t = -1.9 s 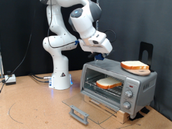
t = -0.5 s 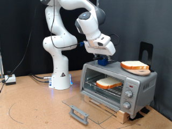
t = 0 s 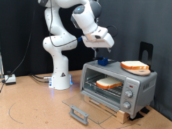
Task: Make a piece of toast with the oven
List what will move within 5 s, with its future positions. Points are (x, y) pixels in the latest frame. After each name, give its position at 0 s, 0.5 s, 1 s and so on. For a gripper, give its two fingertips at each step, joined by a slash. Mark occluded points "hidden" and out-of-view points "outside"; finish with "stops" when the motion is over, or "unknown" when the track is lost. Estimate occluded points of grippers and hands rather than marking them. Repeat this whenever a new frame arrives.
gripper: (108, 52)/(98, 51) (105, 50)/(96, 50) (94, 50)/(86, 50) (88, 53)/(80, 53) (76, 56)/(70, 55) (73, 59)/(69, 56) (71, 63)/(72, 57) (67, 62)/(72, 51) (66, 64)/(71, 51) (55, 71)/(62, 57) (44, 83)/(53, 69)

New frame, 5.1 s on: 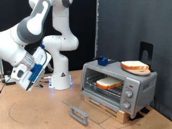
glass oven door with grey handle: (89, 108) (89, 108) (89, 108) (89, 108) (89, 108) (89, 106) (91, 97) (95, 91) (100, 87) (102, 85) (102, 85)
gripper: (43, 86)/(51, 72) (43, 89)/(51, 75) (42, 98)/(51, 85) (49, 104)/(56, 90) (61, 108)/(67, 95) (69, 101)/(73, 87) (71, 88)/(72, 74) (75, 79)/(75, 65) (79, 73)/(80, 60) (83, 71)/(85, 58) (75, 73)/(78, 60)

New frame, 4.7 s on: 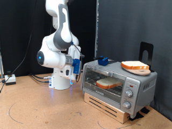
gripper: (82, 71)/(84, 58) (70, 76)/(74, 63) (72, 79)/(76, 65) (77, 86)/(81, 72) (83, 88)/(86, 73) (88, 97)/(94, 82) (99, 95)/(102, 79) (103, 94)/(104, 78) (111, 107)/(111, 90) (116, 112)/(117, 95) (120, 116)/(121, 100)

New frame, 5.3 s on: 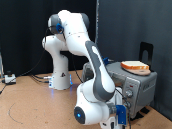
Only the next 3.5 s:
gripper: (125, 116)/(125, 99) (127, 115)/(127, 100) (127, 109)/(127, 102) (127, 107)/(127, 105) (127, 106)/(127, 104) (127, 106)/(127, 104) (128, 109)/(126, 101) (116, 112)/(115, 96)

